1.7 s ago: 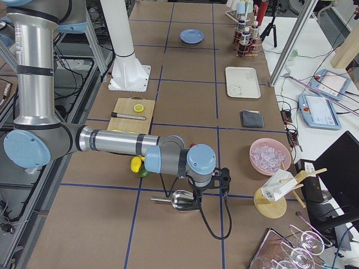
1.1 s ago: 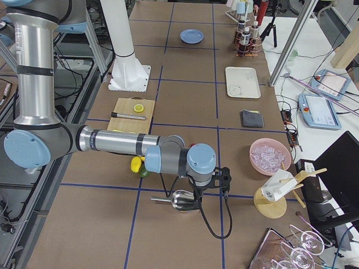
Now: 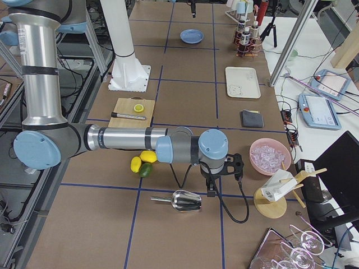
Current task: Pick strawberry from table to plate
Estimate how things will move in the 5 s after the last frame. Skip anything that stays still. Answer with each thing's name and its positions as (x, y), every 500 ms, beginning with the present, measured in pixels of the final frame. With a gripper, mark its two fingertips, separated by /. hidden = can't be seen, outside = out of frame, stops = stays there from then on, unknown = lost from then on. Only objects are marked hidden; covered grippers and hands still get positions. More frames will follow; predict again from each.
blue plate: (192, 36) (192, 36) (192, 36) (192, 36) (192, 36) (192, 36) (199, 36) (201, 43) (197, 59) (194, 72) (192, 74)
robot's left gripper: (194, 16)/(193, 19) (193, 25)/(192, 29) (191, 30)/(192, 33) (191, 32)/(191, 34) (191, 32)/(191, 34) (191, 33)/(191, 33) (194, 31)/(194, 31) (206, 32)/(206, 33) (200, 49)/(200, 49) (186, 68)/(187, 68) (184, 71)/(185, 71)
robot's right gripper: (210, 170)/(210, 192) (210, 170)/(211, 191) (210, 169)/(211, 190) (210, 169)/(211, 190) (210, 168)/(211, 190) (210, 168)/(210, 189) (210, 167)/(210, 188) (212, 157)/(210, 176) (211, 139)/(209, 157) (209, 128)/(207, 144) (208, 125)/(206, 140)

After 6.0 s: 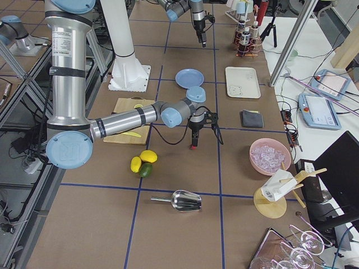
red strawberry: (194, 147) (194, 147) (194, 147) (194, 147) (194, 147) (196, 138) (198, 126) (200, 109) (200, 87) (195, 82) (192, 79)
robot's left gripper: (199, 45)/(203, 49) (205, 38)/(208, 42) (207, 35)/(210, 40) (207, 35)/(210, 40) (207, 35)/(210, 39) (209, 33)/(211, 38) (212, 26)/(214, 31) (217, 14)/(216, 22) (219, 4)/(216, 11) outside/(213, 6) outside/(212, 6)
robot's right gripper: (196, 132)/(195, 146) (194, 136)/(193, 149) (194, 136)/(194, 149) (196, 138)/(196, 150) (195, 141)/(195, 150) (194, 144)/(194, 149) (196, 129)/(196, 133) (204, 106)/(204, 110) (200, 85)/(200, 89) (197, 79)/(197, 82) (194, 77)/(194, 79)

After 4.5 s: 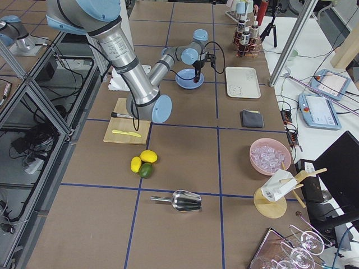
robot's left gripper: outside/(213, 6) outside/(212, 6) outside/(212, 6) outside/(213, 5) outside/(213, 3) outside/(214, 1) outside/(214, 1) outside/(212, 0) outside outside outside
robot's right gripper: (197, 79)/(197, 82) (193, 77)/(193, 79) (192, 77)/(192, 80) (191, 74)/(191, 81) (197, 67)/(197, 75) (201, 81)/(204, 90) (205, 114)/(209, 127) (202, 149)/(205, 167) (201, 162)/(204, 181) (203, 162)/(206, 182) (200, 165)/(202, 186)

